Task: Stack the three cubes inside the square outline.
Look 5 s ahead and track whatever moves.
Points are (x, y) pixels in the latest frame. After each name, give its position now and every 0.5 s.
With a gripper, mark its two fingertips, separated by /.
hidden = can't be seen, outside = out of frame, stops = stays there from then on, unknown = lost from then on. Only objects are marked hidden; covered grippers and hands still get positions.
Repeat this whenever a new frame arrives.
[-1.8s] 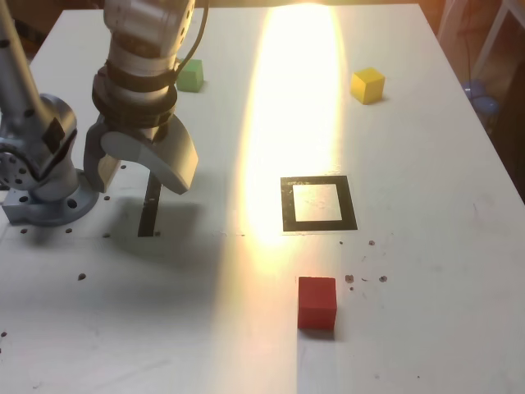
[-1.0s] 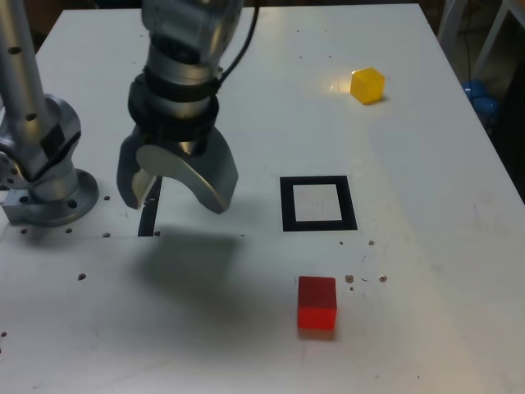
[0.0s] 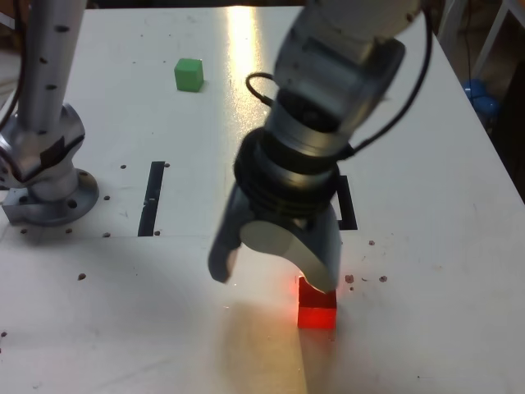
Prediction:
red cube: (317, 303) (317, 303) (314, 302) (309, 299) (303, 296) (301, 228) (306, 180) (313, 174) (319, 184) (324, 194) (325, 195)
gripper: (314, 292)/(231, 263) (339, 327)/(261, 298) (326, 329)/(272, 309) (312, 323)/(286, 313) (309, 318)/(284, 308) (304, 247)/(280, 239) (310, 195)/(288, 188) (317, 191)/(296, 185) (324, 203)/(301, 196) (366, 217)/(300, 196) (366, 168)/(300, 152)

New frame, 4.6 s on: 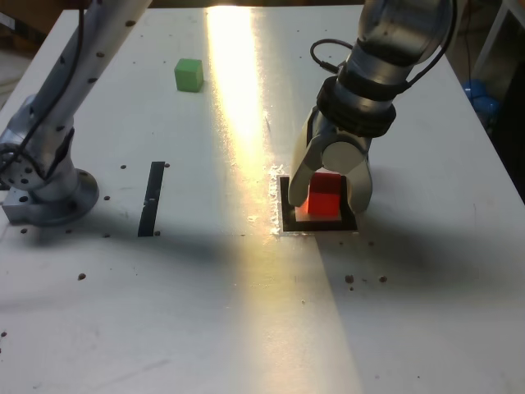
yellow cube: hidden (367, 85) (367, 85) (367, 85) (365, 85) (362, 85) (358, 86) (358, 78) (332, 96) (323, 121) (326, 141)
gripper: (365, 216)/(299, 196) (366, 150)/(300, 136) (373, 97)/(315, 93) (391, 92)/(339, 94) (374, 100)/(348, 102) (363, 101)/(347, 102) (363, 103)/(347, 103) (361, 96)/(343, 95) (333, 115)/(311, 112) (327, 144)/(303, 140) (333, 167)/(310, 163)

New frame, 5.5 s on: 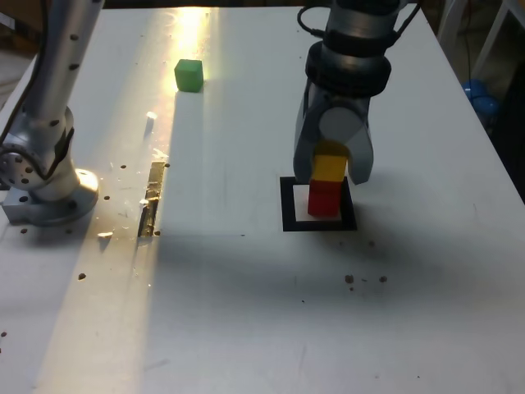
yellow cube: (330, 160) (332, 170) stops
gripper: (337, 182)/(314, 178) (382, 193)/(311, 181) (380, 190)/(307, 178) (341, 120)/(271, 117) (269, 92)/(208, 88) (229, 76)/(167, 62) (205, 66)/(146, 49) (205, 83)/(150, 66) (208, 92)/(160, 76) (192, 91)/(170, 83) (184, 88)/(170, 83)

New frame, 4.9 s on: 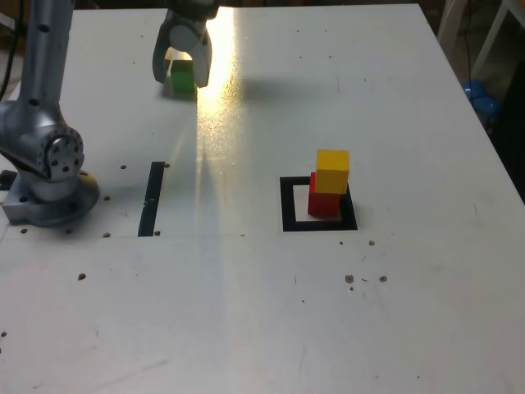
green cube: (184, 76) (190, 77) (228, 65) (267, 69) (292, 87) (328, 123) (335, 134) (336, 146) stops
gripper: (184, 87)/(170, 83) (194, 89)/(180, 84) (232, 78)/(217, 72) (272, 83)/(255, 78) (298, 102)/(279, 96) (334, 137)/(314, 131) (340, 148)/(320, 142) (386, 168)/(312, 143) (373, 153)/(298, 128) (300, 129)/(225, 106) (246, 152)/(173, 133)

